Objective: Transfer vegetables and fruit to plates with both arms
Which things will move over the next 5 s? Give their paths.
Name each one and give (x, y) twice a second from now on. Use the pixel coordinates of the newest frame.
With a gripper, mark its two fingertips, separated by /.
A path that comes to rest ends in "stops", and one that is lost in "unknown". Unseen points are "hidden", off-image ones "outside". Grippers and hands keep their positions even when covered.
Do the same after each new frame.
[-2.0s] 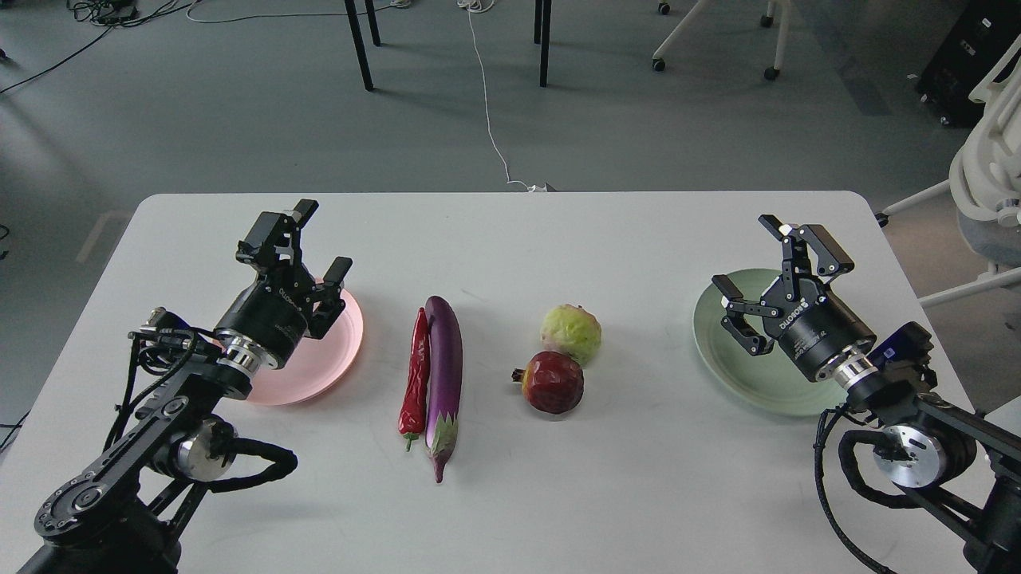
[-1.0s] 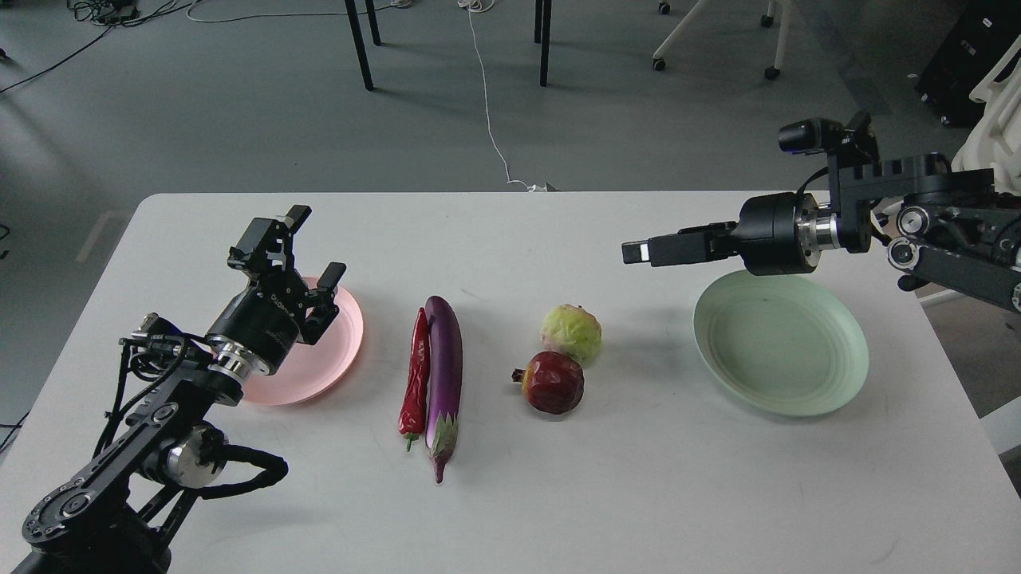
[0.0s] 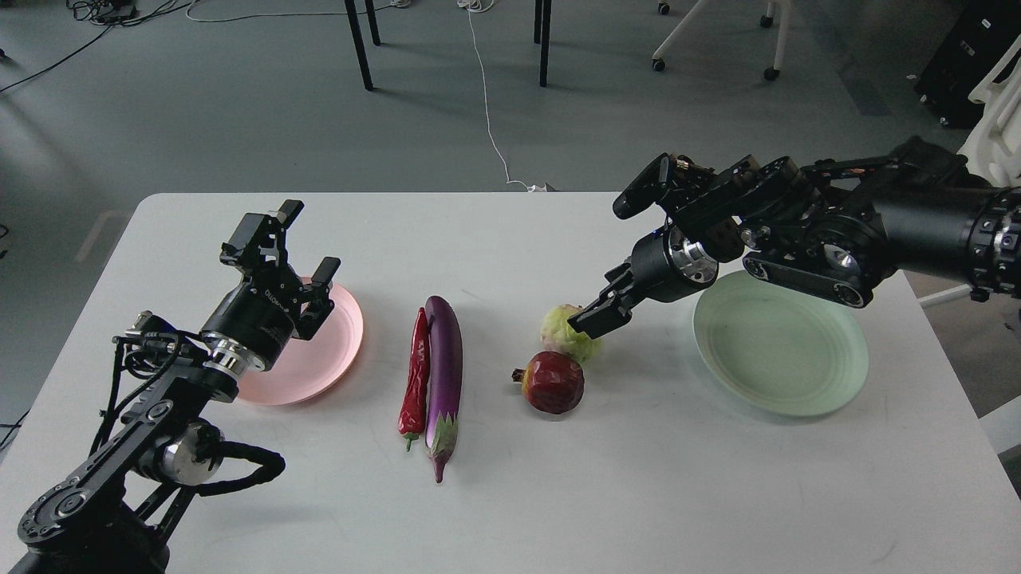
pale green round fruit: (571, 333) (571, 333) (572, 333) (584, 321) (640, 270) (730, 284) (789, 299) (792, 302) (793, 303) hidden hidden
robot's right gripper: (575, 327)/(610, 286) (556, 338)/(589, 297) (554, 345)/(580, 311) (569, 338)/(585, 317) (652, 266)/(670, 245) (767, 300)/(788, 278) (774, 312)/(811, 274) (716, 281)/(752, 239) (577, 349)/(603, 302) (531, 402)/(553, 351) (544, 402)/(555, 376)

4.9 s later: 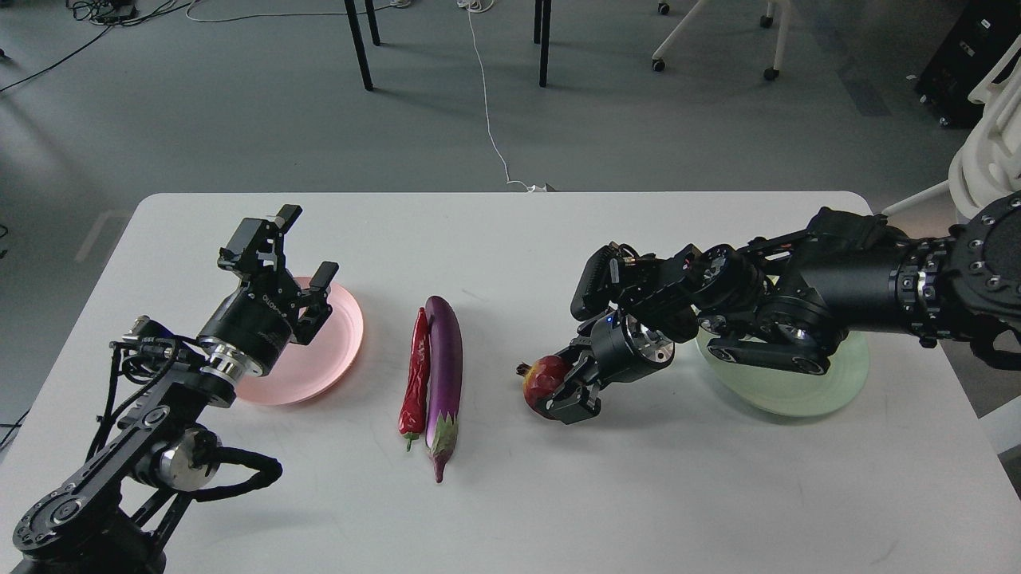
red pomegranate: (552, 386) (635, 297) (749, 321) (770, 343) (766, 351) stops
robot's left gripper: (300, 210)/(338, 263) (300, 209)/(338, 262) (301, 207)/(339, 260) (301, 208)/(339, 261) (299, 205)/(337, 259) (263, 179)/(301, 234) (375, 217)/(366, 248) (453, 317)/(403, 289) (480, 336)/(425, 314) (472, 365)/(416, 345) (467, 376)/(425, 362)
robot's right gripper: (544, 404)/(554, 377) (604, 313)/(618, 287) (746, 332)/(764, 307) (756, 368)/(787, 327) (728, 324)/(764, 284) (646, 190)/(669, 222) (796, 107)/(737, 168) (838, 132)/(772, 188) (849, 128)/(782, 185) stops

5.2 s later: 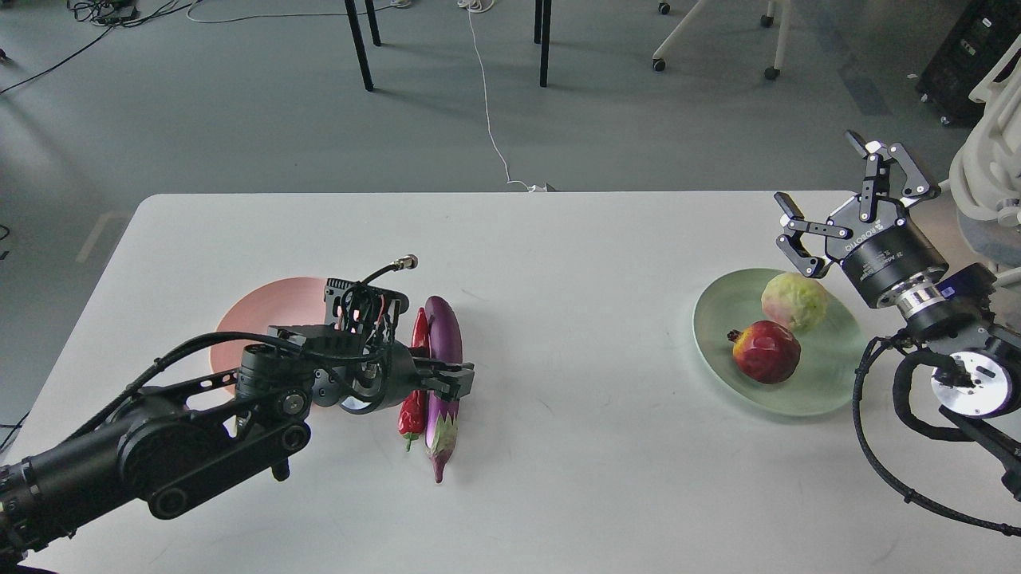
purple eggplant: (444, 383) (482, 389) (450, 319) (354, 280) (275, 334) (244, 347) (253, 328) (278, 338) (273, 340) stops
robot's left gripper: (462, 374)/(434, 365) (471, 373)/(464, 371) (502, 293)/(494, 293) (313, 283)/(305, 280) (241, 356)/(232, 352) (252, 333)/(239, 328) (268, 320)/(235, 310) (289, 300)/(238, 285) (429, 291)/(377, 282) (443, 318)/(390, 309) (440, 334)/(388, 327)
robot's right gripper: (847, 134)/(782, 191) (846, 135)/(781, 192) (847, 138)/(782, 194) (846, 142)/(782, 198) (847, 144)/(783, 200) (846, 147)/(782, 203) (847, 147)/(783, 203) (850, 146)/(786, 202) (852, 148)/(788, 204) (857, 151)/(793, 207) (859, 153)/(796, 209)

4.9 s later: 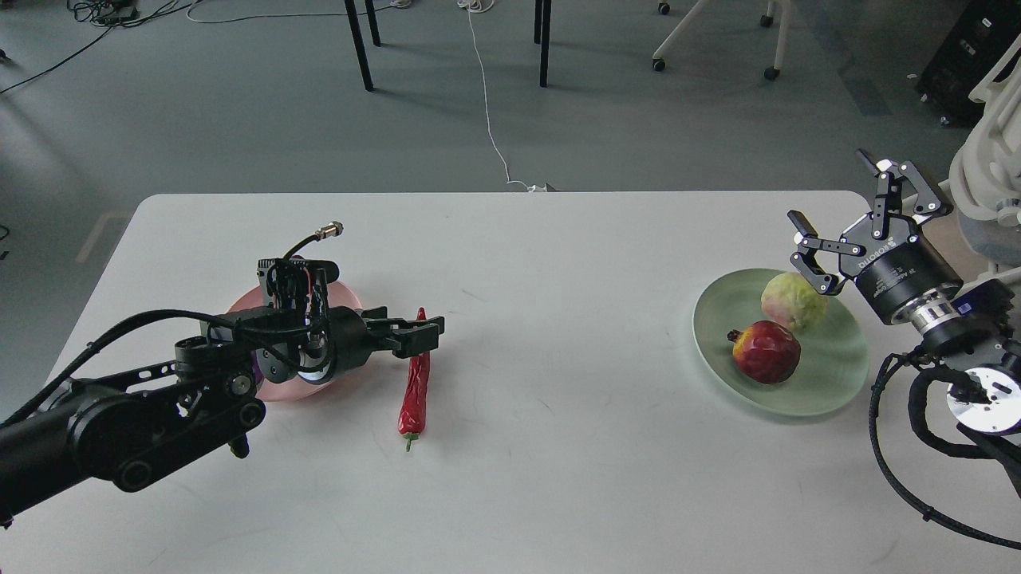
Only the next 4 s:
red chili pepper: (416, 383) (416, 383) (417, 383) (418, 382) (405, 376) (359, 360) (313, 345) (319, 346) (322, 346)
robot's left gripper: (441, 331)/(389, 323) (442, 352)/(396, 347) (453, 367)/(410, 358) (441, 371)/(429, 368) (430, 335)/(420, 332) (352, 309)/(338, 305) (348, 320)/(292, 308) (377, 176)/(342, 207) (315, 106)/(348, 169)
robot's right gripper: (859, 153)/(795, 209) (860, 156)/(797, 211) (860, 156)/(797, 211) (860, 157)/(797, 212) (867, 154)/(802, 210) (867, 158)/(802, 214) (868, 161)/(804, 216) (865, 154)/(801, 210) (832, 111)/(768, 170)

